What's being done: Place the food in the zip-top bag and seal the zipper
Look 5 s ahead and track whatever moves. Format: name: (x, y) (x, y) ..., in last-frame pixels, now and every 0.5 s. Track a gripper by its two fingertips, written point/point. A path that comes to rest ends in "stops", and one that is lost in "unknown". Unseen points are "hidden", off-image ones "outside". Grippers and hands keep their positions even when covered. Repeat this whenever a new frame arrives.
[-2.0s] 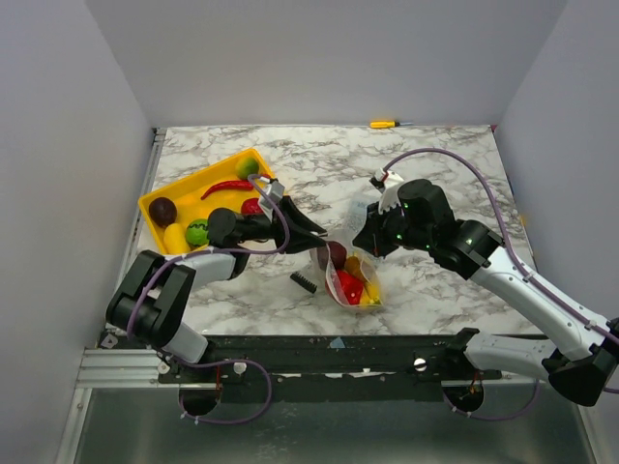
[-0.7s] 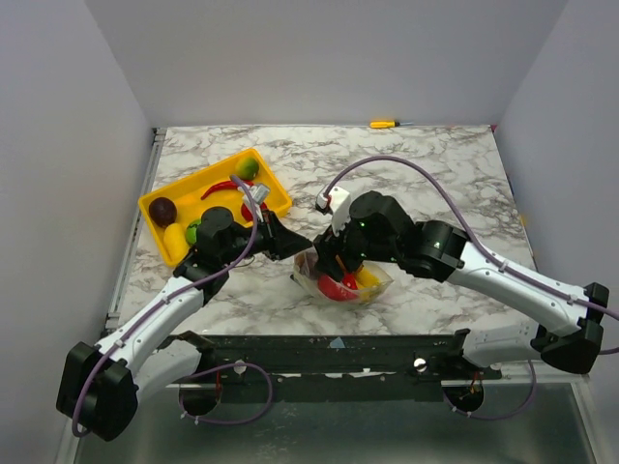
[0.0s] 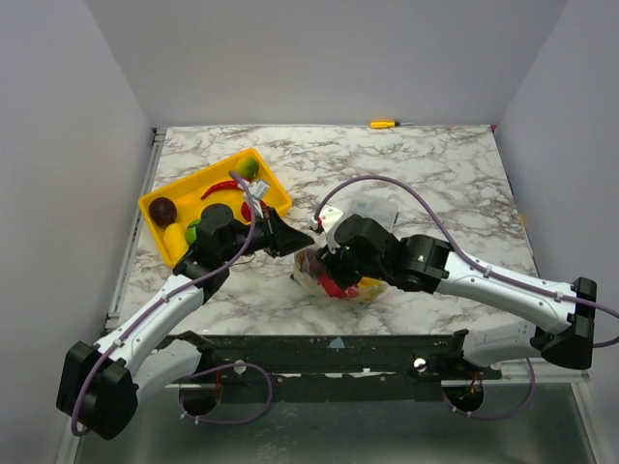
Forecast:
clear polka-dot zip-top bag of toy food: (339, 275) (339, 274) (349, 279) (358, 284) stops
robot's left gripper: (312, 238)/(314, 239) (330, 246)/(331, 248) (346, 250)/(347, 252) (332, 258)/(337, 273) (333, 261)/(339, 281) (338, 266)/(338, 266) stops
robot's right gripper: (328, 271)/(337, 260) (362, 247)/(362, 247) (380, 255)/(380, 255) (377, 262)/(377, 262) (374, 264)/(374, 264) (369, 264)/(370, 263) (327, 268)/(336, 253) (322, 266)/(325, 258) (323, 264)/(326, 256) (326, 257)/(326, 257) (346, 261)/(346, 261)

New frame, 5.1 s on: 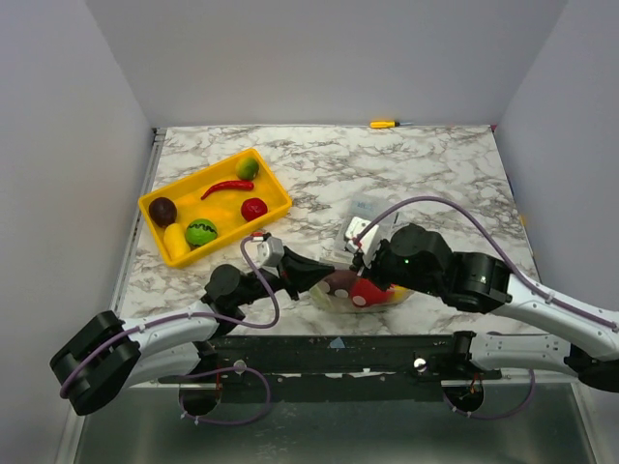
clear polka-dot zip-top bag of toy food: (361, 287) (368, 291) (361, 283) (356, 282) (353, 282) (352, 282) (353, 277) (379, 272) (435, 279) (462, 274) (479, 270)
robot's left gripper: (334, 265)/(334, 265) (324, 255)/(324, 255) (314, 250)/(314, 250) (314, 250)/(314, 250) (317, 253)/(317, 253) (318, 256)/(318, 256) (318, 253)/(318, 253) (365, 238)/(365, 238) (448, 236)/(448, 236) (474, 212)/(474, 212) (451, 210)/(468, 207)
robot's right gripper: (353, 262)/(353, 262) (390, 264)/(390, 264) (415, 270)/(415, 270) (406, 274)/(420, 257) (348, 274)/(360, 256) (340, 263)/(350, 248) (338, 260)/(354, 240) (380, 214)/(406, 202) (415, 204)/(442, 196) (422, 206)/(449, 200) (427, 207)/(455, 202)

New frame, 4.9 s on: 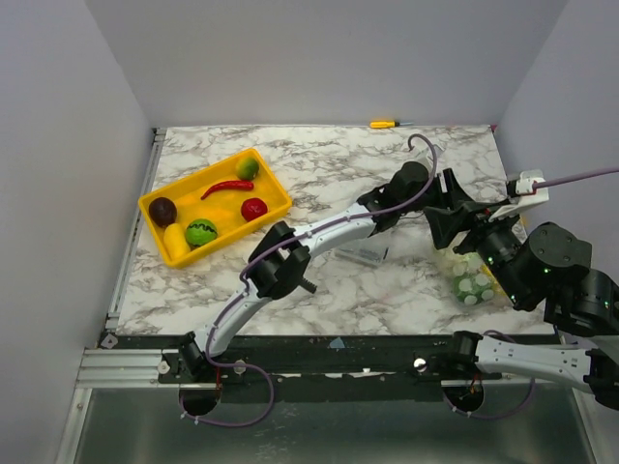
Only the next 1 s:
robot's left gripper: (457, 206)/(473, 203) (412, 202)/(436, 209) (297, 181)/(329, 203)

